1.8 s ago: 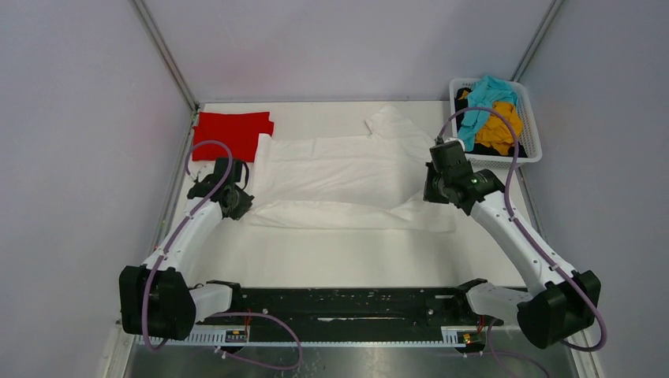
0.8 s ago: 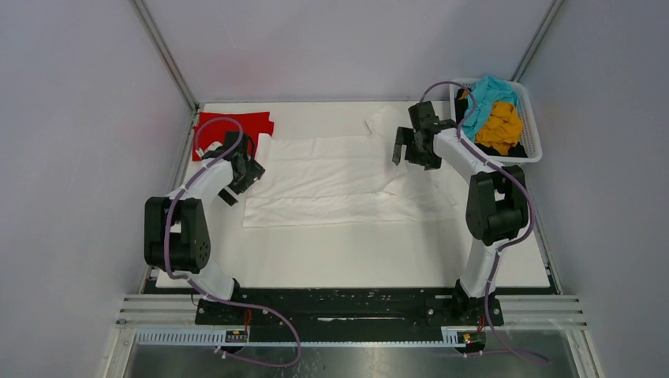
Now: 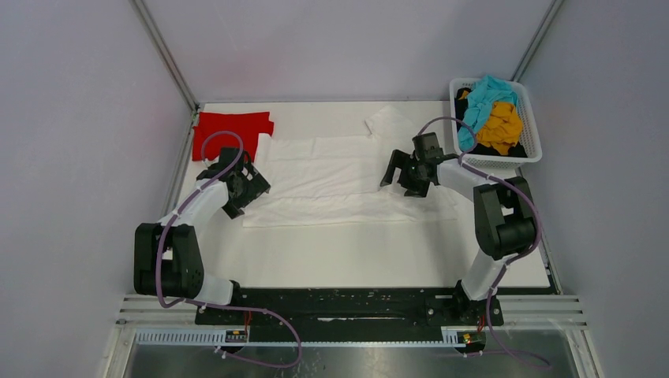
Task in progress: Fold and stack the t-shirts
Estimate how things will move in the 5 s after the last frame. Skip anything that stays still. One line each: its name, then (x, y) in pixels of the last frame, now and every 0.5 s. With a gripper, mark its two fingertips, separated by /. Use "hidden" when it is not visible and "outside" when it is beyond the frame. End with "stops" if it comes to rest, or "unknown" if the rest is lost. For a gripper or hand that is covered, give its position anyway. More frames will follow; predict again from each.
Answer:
white t-shirt: (355, 176) (355, 176) (355, 176) (355, 176) (356, 179) (358, 191) (360, 203) (362, 215) (364, 225) stops
robot's left gripper: (243, 211)/(265, 192) (244, 210)/(266, 191) (251, 207)/(274, 188) (263, 203)/(286, 186) (265, 202)/(289, 186) (275, 210)/(299, 196) (282, 235)/(307, 222) (282, 255)/(308, 241) (276, 264)/(303, 248) (263, 215)/(289, 198) (251, 186)/(273, 173)
robot's right gripper: (381, 184)/(404, 193) (368, 167)/(389, 178) (360, 160)/(382, 170) (358, 167)/(381, 175) (351, 166)/(374, 172) (364, 196)/(388, 203) (379, 227)/(404, 234) (384, 245)/(408, 252) (386, 252)/(411, 260) (383, 220)/(406, 228) (389, 212)/(412, 218)

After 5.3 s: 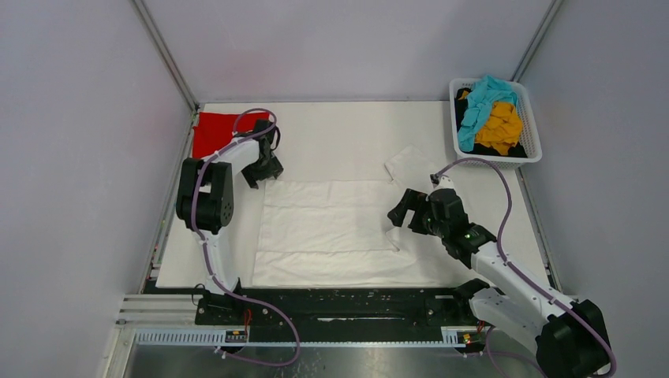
white t-shirt: (366, 228) (366, 228) (366, 228) (366, 228) (366, 228) (366, 228) (366, 228) (367, 229) (368, 235) (366, 245) (364, 251)
robot's left gripper: (257, 187)/(273, 178) (264, 188)/(266, 188) (265, 191)/(266, 191) (268, 192)/(269, 192) (270, 193)/(271, 192) (270, 192)/(271, 192) (270, 191)/(270, 191) (270, 193)/(271, 192) (267, 208)/(267, 208) (261, 219)/(262, 219) (249, 231)/(250, 230)
robot's right gripper: (389, 214)/(413, 220) (396, 208)/(422, 216) (401, 181)/(428, 191) (403, 143)/(427, 155) (394, 136)/(416, 147) (402, 152)/(417, 158) (410, 157)/(410, 157) (410, 162)/(410, 162) (414, 181)/(414, 181) (435, 201)/(435, 201) (441, 230)/(441, 230)

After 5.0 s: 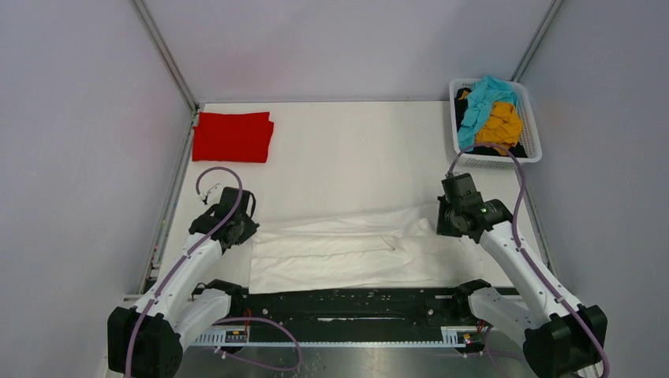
white t-shirt: (364, 251) (364, 251) (364, 251) (363, 251) (364, 247) (368, 237) (354, 209) (347, 205) (346, 205) (347, 204) (351, 199)
robot's left gripper: (249, 231)/(250, 230) (233, 244)/(254, 224) (245, 235)/(268, 214) (252, 235)/(277, 217) (258, 230)/(284, 214) (272, 242)/(300, 231) (274, 245)/(301, 234) (255, 259)/(283, 245) (253, 233)/(283, 220) (301, 243)/(330, 242) (331, 250)/(359, 250)
robot's right gripper: (441, 230)/(441, 230) (414, 257)/(443, 263) (405, 229)/(433, 236) (378, 261)/(403, 262) (384, 262)/(412, 261) (400, 221)/(425, 235) (386, 159)/(405, 174) (380, 139)/(400, 152) (383, 147)/(407, 155) (355, 199)/(380, 203) (362, 170)/(385, 178)

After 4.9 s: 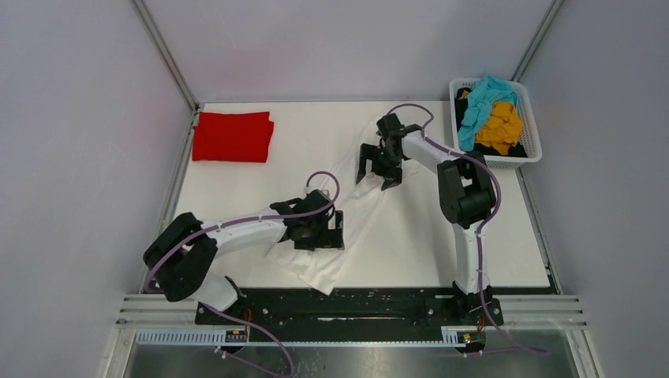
white t-shirt: (349, 202) (356, 193) (360, 189) (360, 189) (360, 190) (359, 198) (359, 195) (358, 176) (358, 170) stops
robot's left gripper: (315, 249)/(343, 248) (361, 246)/(389, 245) (341, 248)/(370, 251) (308, 268)/(333, 269) (324, 266)/(331, 266) (319, 277)/(320, 277) (328, 258)/(328, 258) (326, 208)/(327, 208) (328, 179)/(329, 178) (327, 170)/(330, 169) (309, 171)/(335, 163)
robot's right gripper: (358, 182)/(382, 188) (359, 148)/(381, 156) (375, 152)/(401, 158) (382, 246)/(408, 249) (385, 269)/(397, 270) (393, 280)/(393, 280) (384, 269)/(384, 269) (380, 213)/(380, 213) (383, 189)/(383, 189) (383, 176)/(383, 176) (377, 162)/(397, 174)

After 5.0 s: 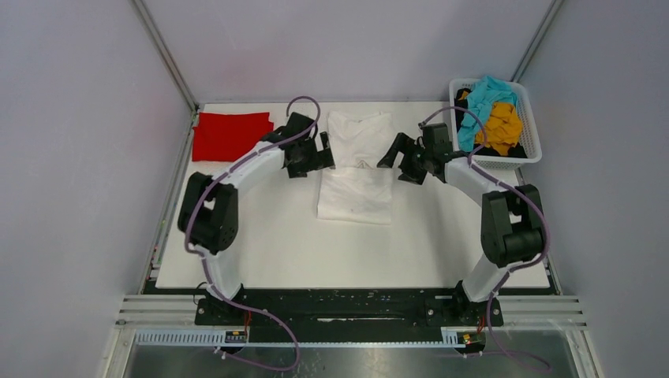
white t-shirt: (358, 167) (358, 167) (355, 172) (353, 177) (355, 198) (359, 208) (359, 197) (359, 189) (358, 180) (362, 174) (364, 173)
robot's left gripper: (308, 175)/(334, 167) (309, 218)/(329, 211) (321, 213)/(327, 211) (323, 214)/(324, 214) (316, 249)/(317, 249) (332, 240)/(333, 239) (335, 191)/(335, 190) (328, 168)/(329, 167) (333, 144)/(333, 144) (331, 146)/(345, 136) (324, 146)/(347, 134)
robot's right gripper: (378, 165)/(399, 177) (378, 206)/(399, 216) (380, 217)/(394, 223) (384, 219)/(384, 219) (386, 251)/(386, 251) (387, 245)/(387, 245) (391, 210)/(391, 210) (393, 182)/(393, 182) (392, 161)/(392, 161) (400, 150)/(402, 154) (390, 148)/(406, 164)

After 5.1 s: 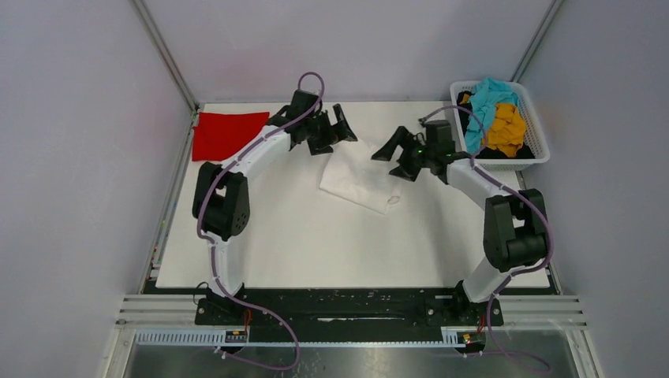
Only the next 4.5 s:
white t-shirt: (364, 173) (360, 185) (349, 224) (349, 224) (349, 224) (345, 228) (339, 233) (336, 240) (342, 234) (344, 229)
robot's left gripper: (333, 150)/(356, 139) (340, 191)/(361, 180) (319, 232)/(345, 225) (299, 199)/(322, 189) (318, 193)/(322, 191) (311, 193)/(312, 193) (298, 214)/(298, 214) (301, 213)/(302, 213) (314, 195)/(315, 195) (320, 188)/(321, 188)
robot's right gripper: (373, 157)/(390, 171) (366, 195)/(383, 209) (376, 220)/(397, 226) (364, 191)/(386, 197) (362, 188)/(375, 191) (366, 190)/(368, 190) (357, 207)/(358, 207) (366, 219)/(367, 219) (380, 206)/(381, 206) (381, 196)/(382, 196)

